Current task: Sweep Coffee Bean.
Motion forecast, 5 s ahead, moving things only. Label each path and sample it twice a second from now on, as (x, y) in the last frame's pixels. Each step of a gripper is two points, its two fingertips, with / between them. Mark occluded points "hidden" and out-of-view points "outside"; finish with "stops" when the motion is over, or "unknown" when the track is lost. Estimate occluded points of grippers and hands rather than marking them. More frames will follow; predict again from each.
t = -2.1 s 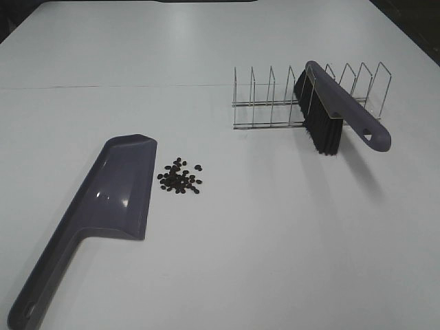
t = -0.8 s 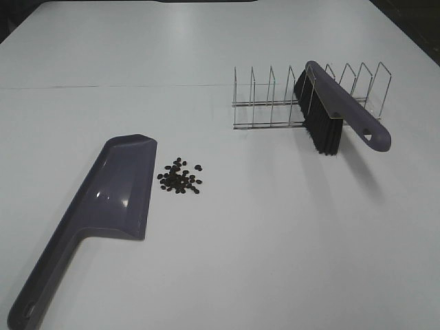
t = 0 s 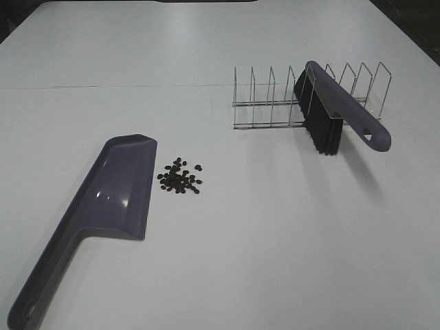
left gripper: outside outside outside outside outside outside outside outside (23, 264)/(83, 267) (41, 258)/(75, 261) (42, 257)/(71, 260)

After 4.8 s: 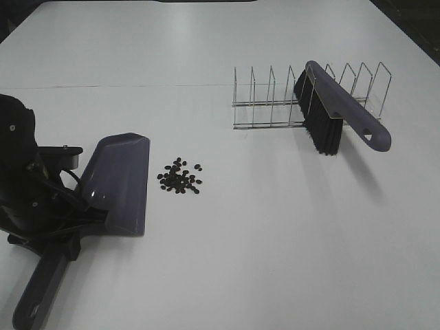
left gripper: (43, 258)/(73, 261) (39, 255)/(69, 259) (40, 252)/(70, 255) stops
right gripper: outside outside outside outside (404, 99)/(439, 107) (345, 76)/(402, 82) (310, 92)/(366, 92) (307, 115)/(356, 109) (312, 122)/(355, 113) (318, 124)/(352, 114) (320, 124)/(347, 115)

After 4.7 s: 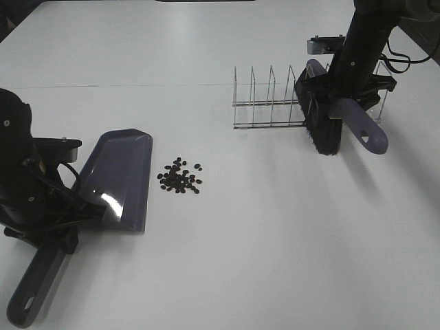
purple brush with black bristles: (335, 111) (333, 111) (331, 111) (335, 111) (339, 113) (349, 103) (357, 85) (322, 116) (298, 147) (271, 173) (207, 197)
right gripper: (321, 124)/(349, 115) (320, 124)/(347, 115) (319, 124)/(345, 115) (322, 120)/(348, 112) (325, 118)/(351, 109) (333, 109)/(361, 98) (339, 90)/(370, 78) (304, 122)/(334, 111) (280, 154)/(307, 143) (253, 179)/(279, 169) (188, 196)/(214, 190)

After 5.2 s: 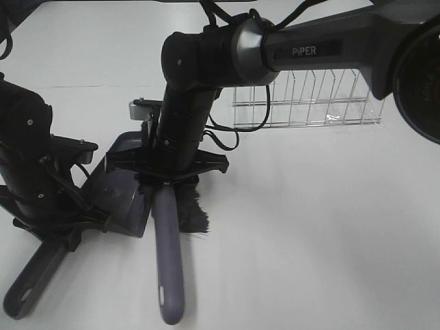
purple brush with black bristles: (171, 208) (145, 190) (152, 171) (176, 150) (202, 119) (304, 124) (358, 147) (359, 141) (352, 130) (345, 120) (339, 113)
right gripper: (151, 202)/(178, 199) (127, 191)/(156, 188) (136, 176)/(165, 170) (161, 160)/(190, 151) (189, 129)/(218, 119) (283, 128)/(314, 116) (338, 153)/(368, 141) (339, 147)/(368, 136) (333, 137)/(361, 126) (328, 126)/(354, 117) (322, 119)/(348, 112)

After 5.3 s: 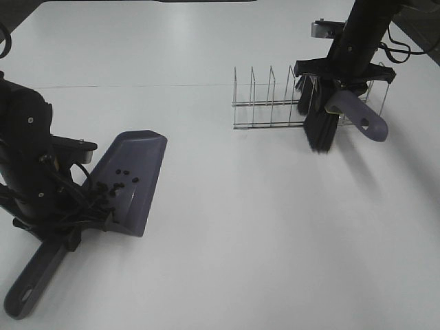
dark purple dustpan: (98, 206) (98, 206) (99, 206) (103, 201) (120, 185) (124, 178) stops
purple brush with black bristles: (335, 109) (331, 123) stops
pile of coffee beans: (108, 195) (108, 195) (107, 195) (107, 190) (122, 175) (125, 171) stops
left gripper: (44, 246)/(71, 251) (44, 246)/(72, 251) (48, 248)/(76, 253) (55, 245)/(83, 248) (74, 224)/(102, 227) (76, 216)/(113, 218) (65, 208)/(112, 212) (27, 127)/(59, 131) (0, 62)/(1, 66) outside outside
right gripper: (318, 113)/(344, 108) (311, 106)/(341, 105) (314, 102)/(340, 103) (319, 80)/(347, 82) (323, 52)/(354, 55) (326, 37)/(356, 40) (327, 31)/(358, 34) (356, 23)/(392, 27) (384, 39)/(424, 42) outside outside

